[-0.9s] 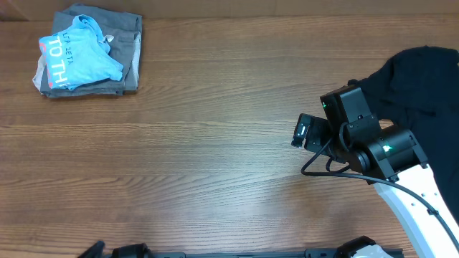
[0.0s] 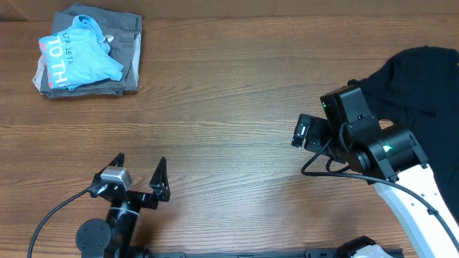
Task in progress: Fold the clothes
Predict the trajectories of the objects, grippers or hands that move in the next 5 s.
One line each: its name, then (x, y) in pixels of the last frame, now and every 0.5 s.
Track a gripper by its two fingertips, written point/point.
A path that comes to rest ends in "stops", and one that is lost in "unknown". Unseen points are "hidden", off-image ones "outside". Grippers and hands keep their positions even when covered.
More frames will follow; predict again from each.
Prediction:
robot's left gripper: (124, 154)/(162, 157) (120, 149)/(157, 148) (116, 154)/(152, 150) stops
robot's right gripper: (297, 131)/(335, 141) (297, 131)/(335, 141) (297, 131)/(335, 141) (297, 131)/(335, 141) (305, 131)/(345, 142) (381, 155)/(417, 175) (332, 144)/(360, 145) (322, 148)/(354, 146) (330, 142)/(365, 140) (327, 146)/(360, 146) (327, 146)/(361, 146)

